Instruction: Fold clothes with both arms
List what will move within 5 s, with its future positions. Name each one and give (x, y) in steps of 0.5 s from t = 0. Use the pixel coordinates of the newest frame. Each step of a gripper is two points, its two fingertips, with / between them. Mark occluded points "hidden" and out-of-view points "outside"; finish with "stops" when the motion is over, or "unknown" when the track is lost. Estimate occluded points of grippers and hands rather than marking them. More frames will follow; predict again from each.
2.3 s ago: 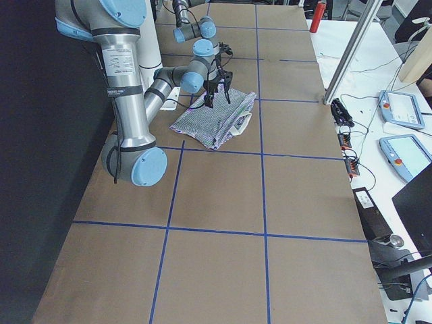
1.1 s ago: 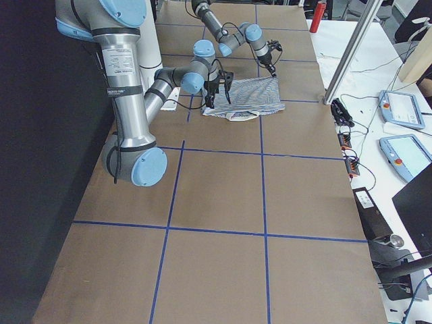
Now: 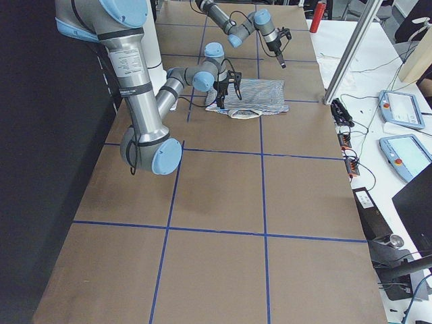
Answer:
robot's left gripper: (281, 61)/(284, 68) (272, 51)/(274, 58) (268, 51)/(270, 57) stops
robot's right gripper: (226, 96)/(223, 109) (223, 96)/(223, 108) (215, 100)/(217, 110) (213, 105)/(215, 114) (214, 109)/(217, 118) (211, 113)/(214, 122) (221, 97)/(224, 106) (225, 100)/(228, 109) (226, 104)/(229, 113) (228, 104)/(231, 113) (230, 106)/(233, 115)

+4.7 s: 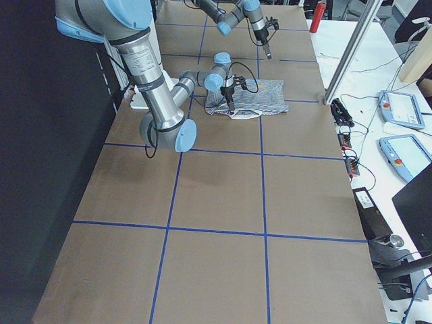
robot's right gripper: (229, 105)/(232, 114) (231, 108)/(234, 116) (230, 115)/(233, 123) (234, 115)/(238, 123) (229, 104)/(234, 112) (222, 105)/(227, 113) stops

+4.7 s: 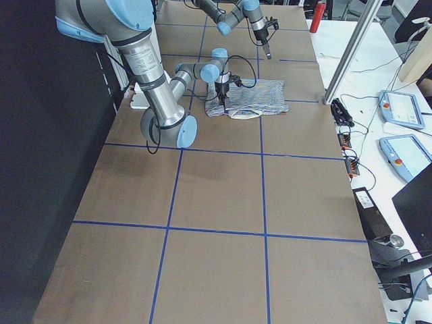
robot's right gripper: (221, 106)/(226, 113) (221, 108)/(226, 116) (224, 110)/(229, 118) (225, 113)/(230, 120) (233, 122)/(238, 129) (245, 137)/(252, 146) (262, 112)/(270, 120) (270, 98)/(277, 106) (264, 98)/(271, 106) (259, 105)/(266, 113) (261, 110)/(269, 118)

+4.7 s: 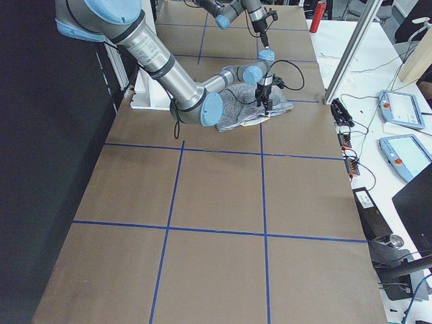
robot's left gripper: (268, 49)/(269, 53) (268, 47)/(268, 52) (268, 47)/(269, 51) (267, 46)/(269, 50) (252, 59)/(256, 62) (227, 75)/(233, 80) (213, 82)/(220, 88) (205, 85)/(212, 92) (205, 87)/(210, 93) stops
robot's right gripper: (259, 107)/(266, 115) (263, 112)/(271, 120) (274, 122)/(283, 130) (286, 120)/(296, 128) (281, 109)/(290, 120) (268, 109)/(274, 121) (266, 106)/(272, 118) stops

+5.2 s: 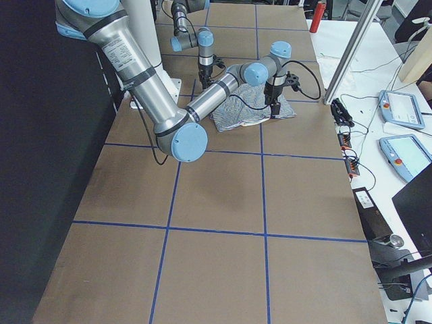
robot's left gripper: (204, 90)/(209, 94) (206, 92)/(206, 92) (206, 89)/(206, 89) (204, 82)/(204, 83) stops
robot's right gripper: (267, 105)/(272, 118) (266, 106)/(272, 118) (264, 108)/(269, 121) (250, 104)/(248, 116) (232, 100)/(224, 109) (224, 101)/(213, 109) (218, 105)/(208, 113) (217, 108)/(207, 115) (215, 111)/(208, 116) (214, 113)/(212, 114) (215, 109)/(214, 109)

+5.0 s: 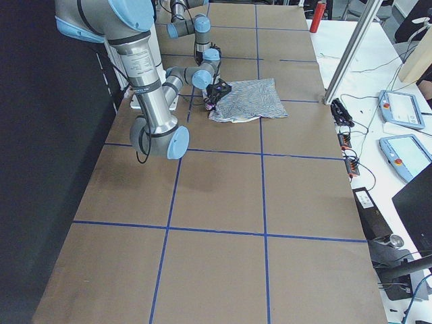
striped shirt: (245, 101) (237, 99) (229, 97) (230, 97) (236, 97) (241, 98) (245, 99) stops
robot's left gripper: (203, 81)/(203, 81) (199, 78)/(199, 78) (191, 72)/(191, 72) (199, 71)/(199, 72) (214, 73)/(215, 73) (238, 73)/(239, 74) (269, 65)/(272, 68) (269, 58)/(273, 64) (259, 68)/(263, 73) (253, 78)/(256, 81) (253, 81)/(254, 82)
robot's right gripper: (215, 108)/(214, 109) (208, 101)/(208, 102) (196, 92)/(195, 93) (203, 96)/(202, 96) (220, 96)/(219, 96) (242, 95)/(242, 95) (270, 106)/(266, 110) (281, 101)/(274, 112) (283, 99)/(280, 110) (286, 100)/(284, 112) (286, 100)/(284, 112)

